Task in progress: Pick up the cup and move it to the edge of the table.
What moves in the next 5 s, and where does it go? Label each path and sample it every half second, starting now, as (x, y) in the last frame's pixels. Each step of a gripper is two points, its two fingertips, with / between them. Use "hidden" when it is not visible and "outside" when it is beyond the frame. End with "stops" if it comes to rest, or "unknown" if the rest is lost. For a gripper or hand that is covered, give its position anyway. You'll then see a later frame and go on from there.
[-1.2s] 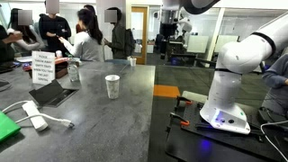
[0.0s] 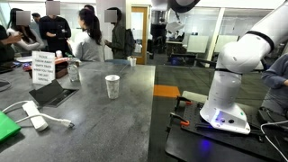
white patterned paper cup: (112, 87) (112, 87) (112, 87) (112, 87) (112, 87) (113, 87) (115, 86) (121, 82) (129, 80) (133, 82) (135, 83)
gripper: (159, 54)/(151, 59) (142, 63)/(132, 65) (133, 72)/(122, 74) (128, 76)/(116, 77) (124, 79)/(116, 80) (120, 81)/(117, 82) (119, 81)/(118, 81) (127, 76)/(126, 76) (136, 74)/(135, 74) (139, 76)/(138, 76) (141, 78)/(140, 79)

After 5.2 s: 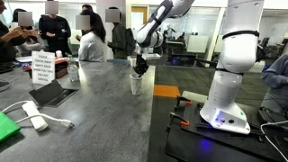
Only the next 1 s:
gripper: (141, 78)/(140, 78) (143, 76)/(138, 77) (142, 67)/(135, 70)

